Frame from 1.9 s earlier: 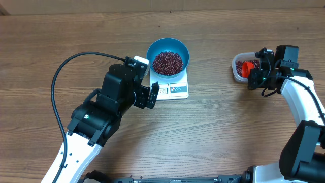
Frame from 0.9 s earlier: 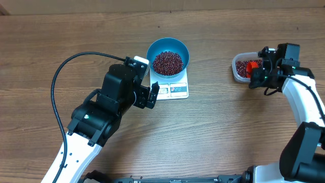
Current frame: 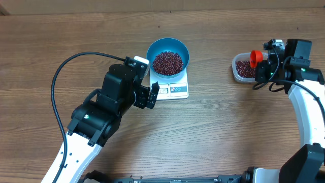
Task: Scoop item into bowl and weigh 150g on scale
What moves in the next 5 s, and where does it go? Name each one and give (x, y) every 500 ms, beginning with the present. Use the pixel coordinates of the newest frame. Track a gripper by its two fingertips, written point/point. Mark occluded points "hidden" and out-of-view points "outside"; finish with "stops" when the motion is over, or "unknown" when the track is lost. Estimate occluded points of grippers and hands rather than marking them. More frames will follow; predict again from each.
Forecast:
orange scoop with blue handle tip: (259, 60) (258, 59) (252, 59) (229, 55) (195, 47) (186, 47) (179, 49) (180, 48) (181, 47) (181, 47) (185, 47)
robot's right gripper: (257, 69)/(257, 69) (257, 68)/(257, 68) (252, 68)/(252, 68) (234, 64)/(234, 64) (195, 55)/(195, 55) (190, 56)/(190, 56) (185, 57)/(185, 57) stops

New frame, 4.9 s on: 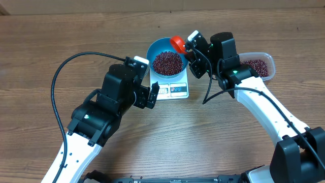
orange scoop with blue handle tip: (181, 48) (201, 44) (248, 46) (261, 56) (262, 67) (258, 73) (255, 75) stops
robot's right gripper: (187, 56)/(187, 56) (204, 53)/(204, 53) (249, 55)/(249, 55) (266, 62)/(266, 62) (261, 70)/(261, 70) (249, 71)/(262, 81) (246, 74)/(263, 86) (260, 68)/(285, 72) (247, 71)/(273, 70) stops

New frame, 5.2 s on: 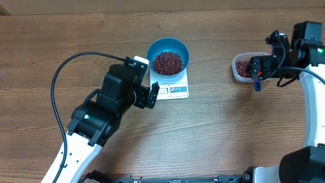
robot's left gripper: (129, 74)/(156, 85) (129, 74)/(156, 85) (129, 74)/(156, 85) (129, 74)/(156, 85) (128, 75)/(156, 85) (127, 82)/(154, 92) (131, 102)/(155, 107) (131, 103)/(155, 109) (130, 102)/(154, 109) (112, 98)/(138, 104) (98, 99)/(126, 104)

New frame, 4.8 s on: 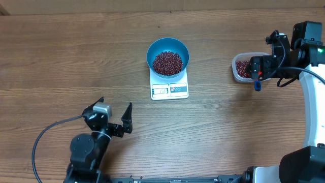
robot's left gripper: (103, 99)/(130, 104) (94, 103)/(122, 107) (92, 103)/(120, 108) stops
robot's right gripper: (247, 70)/(273, 69) (247, 70)/(273, 69) (247, 70)/(273, 69) (247, 70)/(273, 69) (247, 70)/(273, 69) (247, 70)/(273, 69) (247, 70)/(273, 69) (244, 63)/(270, 59) (239, 70)/(267, 60) (236, 87)/(265, 77) (230, 102)/(259, 94)

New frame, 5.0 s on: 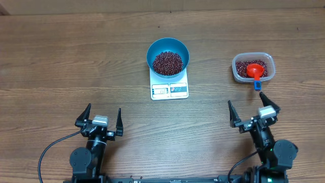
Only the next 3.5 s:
robot's right gripper: (230, 102)/(259, 94) (237, 102)/(265, 100) (236, 102)/(264, 100) stops

